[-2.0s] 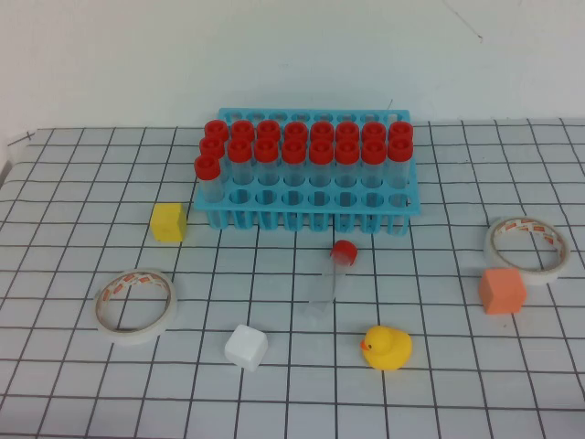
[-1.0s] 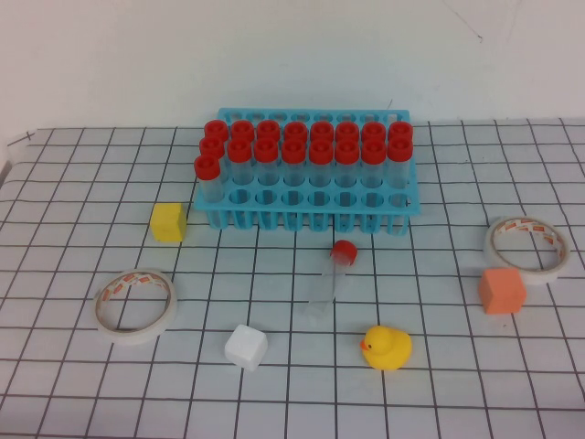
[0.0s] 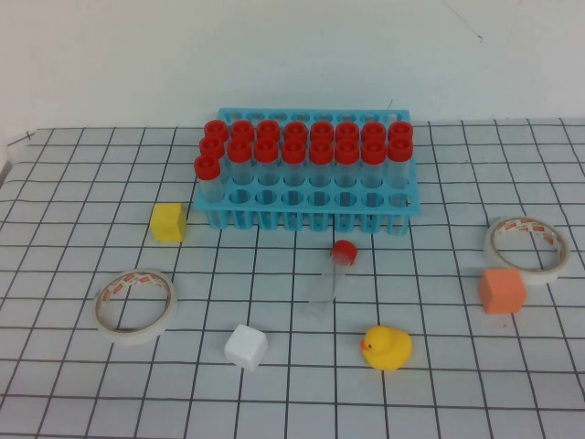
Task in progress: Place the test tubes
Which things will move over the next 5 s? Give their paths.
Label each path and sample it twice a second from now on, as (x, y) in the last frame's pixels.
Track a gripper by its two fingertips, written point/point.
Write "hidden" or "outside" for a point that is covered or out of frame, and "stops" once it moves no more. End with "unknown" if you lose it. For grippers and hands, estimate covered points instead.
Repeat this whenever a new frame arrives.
clear test tube with red cap: (330, 279) (330, 279) (330, 279) (330, 279) (330, 279) (330, 279) (331, 281) (333, 287) (333, 287) (314, 252) (264, 192)
right gripper: outside outside outside outside (498, 280)/(495, 267) (351, 281)/(348, 268) (310, 306)/(338, 292) (311, 311)/(345, 296) (324, 313)/(344, 299) (315, 281)/(328, 267) (270, 226)/(288, 208)

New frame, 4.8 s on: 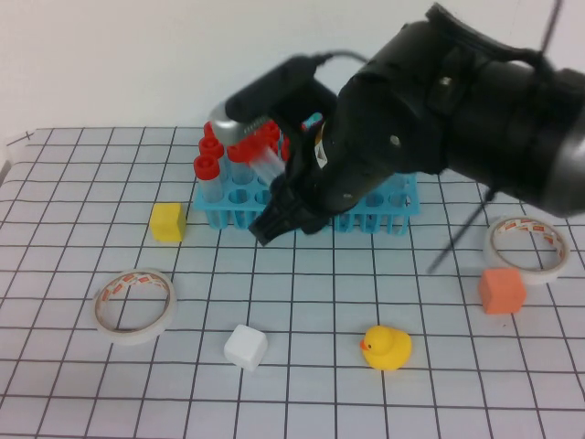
clear test tube with red cap: (272, 174) (253, 219) (197, 282) (158, 303) (138, 321) (122, 342) (109, 346) (102, 327) (95, 308) (166, 208) (247, 152)
left gripper: outside outside (38, 298)/(55, 308) (41, 279)/(91, 305) (45, 278)/(104, 308) (50, 282)/(107, 313) (50, 278)/(107, 309) (43, 262)/(99, 290) (36, 246)/(91, 272) (123, 140)/(174, 163) (219, 91)/(263, 106)
right gripper: (277, 201)/(294, 186) (259, 264)/(278, 242) (200, 327)/(224, 290) (158, 350)/(184, 303) (138, 370)/(165, 321) (123, 392)/(149, 342) (131, 396)/(154, 347) (176, 373)/(192, 330) (221, 349)/(230, 313) (397, 338)/(402, 318) (540, 405)/(550, 383)

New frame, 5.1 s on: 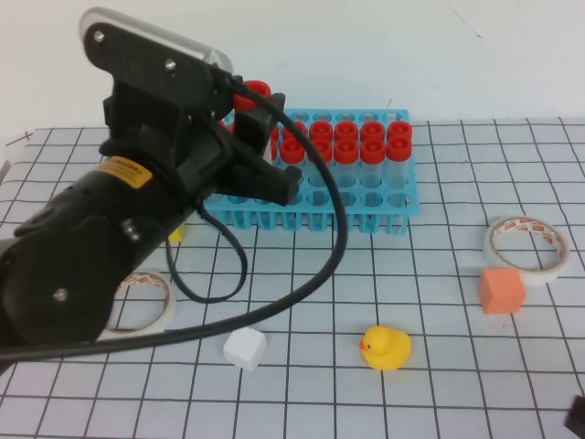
clear test tube with red cap: (262, 144) (262, 141) (263, 141) (268, 143) (261, 147) (233, 139) (226, 146) (229, 137) (240, 153) (239, 171) (237, 170)
left gripper: (238, 85)/(280, 98) (237, 80)/(279, 93) (239, 81)/(281, 95) (245, 80)/(286, 98) (241, 90)/(278, 107) (210, 90)/(245, 99) (202, 101)/(235, 107) (206, 92)/(240, 98) (220, 112)/(252, 121) (219, 129)/(252, 135) (215, 127)/(251, 133)
right gripper: (566, 423)/(577, 399) (575, 436)/(581, 423) stops

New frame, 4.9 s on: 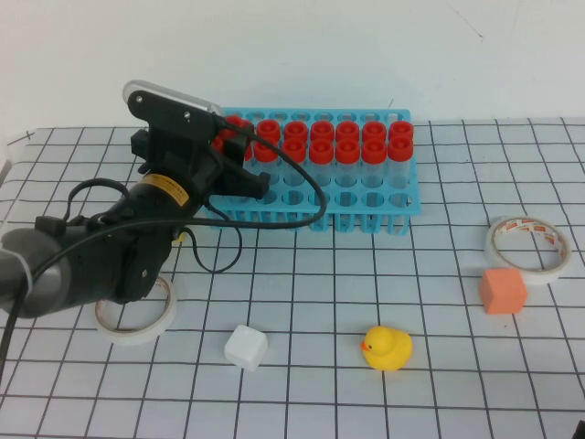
clear test tube with red cap: (237, 169) (239, 174) (240, 179) (238, 193) stops
left gripper: (216, 126)/(250, 132) (214, 132)/(255, 138) (213, 137)/(261, 145) (178, 53)/(224, 57) outside (11, 350)/(26, 357) outside outside outside outside outside

